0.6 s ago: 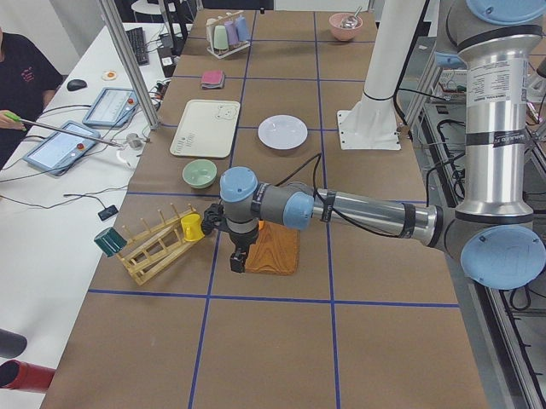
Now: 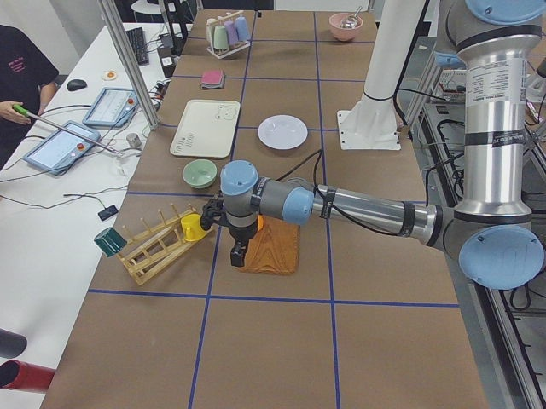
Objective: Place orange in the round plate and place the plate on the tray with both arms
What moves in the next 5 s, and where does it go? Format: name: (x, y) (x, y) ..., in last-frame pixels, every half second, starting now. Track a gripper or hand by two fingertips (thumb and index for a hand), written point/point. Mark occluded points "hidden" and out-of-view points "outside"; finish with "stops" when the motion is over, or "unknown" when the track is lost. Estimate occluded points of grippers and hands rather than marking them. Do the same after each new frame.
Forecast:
orange: (256, 221) (256, 221) (256, 221) (256, 221) (256, 221) (256, 219) (259, 209) (265, 180) (272, 152) (279, 133) (281, 130)
left gripper: (236, 266)/(241, 257) (240, 252)/(243, 243) (243, 238)/(245, 229) (246, 227)/(247, 217) (246, 229)/(248, 219) (247, 229)/(249, 219) (251, 218)/(252, 209) (259, 189)/(260, 180) (267, 160)/(268, 151) (276, 141)/(277, 133) (274, 141)/(275, 133)
right gripper: (259, 17)/(259, 14) (264, 35)/(264, 32) (268, 52)/(269, 49) (272, 68)/(273, 64) (274, 72)/(275, 68) (278, 77)/(278, 74) (282, 84)/(282, 81) (283, 93)/(283, 90) (284, 102)/(284, 99) (284, 110)/(285, 106) (284, 112)/(284, 109)
person's hand: (22, 104)/(29, 120) (23, 115)/(27, 128) (25, 127)/(25, 135) (26, 136)/(23, 141) stops

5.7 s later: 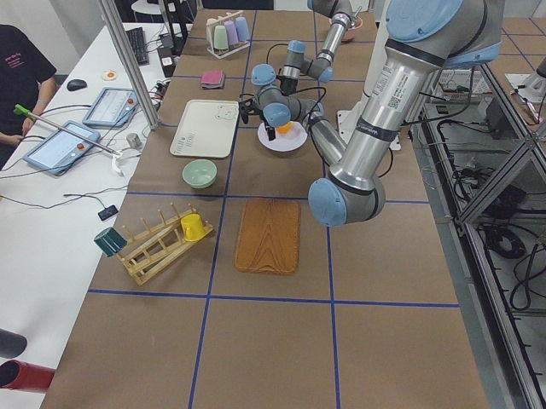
orange: (283, 126) (283, 128) (280, 133) hidden hidden hidden hidden (200, 122) stops
white round plate: (282, 134) (282, 136) (281, 140) (275, 134) (267, 125) (250, 121) (230, 120) (210, 119) stops
left gripper: (271, 141)/(272, 133) (271, 141)/(271, 133) (270, 141)/(271, 133) (266, 145)/(266, 138) (259, 152)/(260, 145) (254, 161)/(255, 154) (249, 171)/(251, 163) (245, 181)/(247, 173) (243, 198)/(246, 189) (242, 216)/(244, 208) (242, 241)/(245, 233)
right gripper: (283, 117)/(283, 113) (283, 117)/(283, 114) (282, 119)/(282, 115) (277, 112)/(277, 109) (271, 102)/(270, 100) (259, 101)/(257, 98) (243, 103)/(241, 100) (227, 105)/(226, 101) (229, 82)/(228, 78) (234, 56)/(234, 52) (245, 36)/(245, 32)

